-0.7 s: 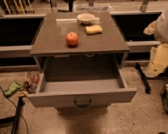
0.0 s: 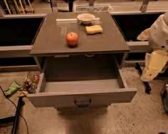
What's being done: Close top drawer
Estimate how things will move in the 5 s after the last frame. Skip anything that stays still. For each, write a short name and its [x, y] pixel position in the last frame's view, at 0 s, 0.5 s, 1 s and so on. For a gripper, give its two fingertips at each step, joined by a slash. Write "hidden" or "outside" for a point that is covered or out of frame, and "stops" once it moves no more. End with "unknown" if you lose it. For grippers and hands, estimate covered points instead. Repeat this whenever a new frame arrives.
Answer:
gray top drawer with black handle: [82, 81] [82, 81] [82, 81] [82, 81] [82, 81] [82, 81] [82, 81] [82, 81] [82, 80] [82, 78] [81, 73]
robot gripper with yellow fingers: [138, 39]/[143, 79] [127, 51]/[134, 90] [121, 69]/[126, 95] [118, 89]/[120, 97] [114, 98]/[115, 101] [110, 102]/[111, 105] [106, 102]/[107, 106] [104, 101]/[105, 105] [104, 100]/[105, 104] [103, 95]/[106, 106] [103, 85]/[108, 108]

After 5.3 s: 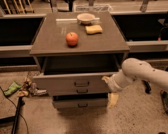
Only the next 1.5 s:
gray top drawer with black handle: [81, 70] [81, 68] [81, 67] [81, 63]
robot gripper with yellow fingers: [102, 79]/[109, 107] [102, 78]/[105, 97] [103, 78]/[104, 90] [105, 71]/[107, 92]

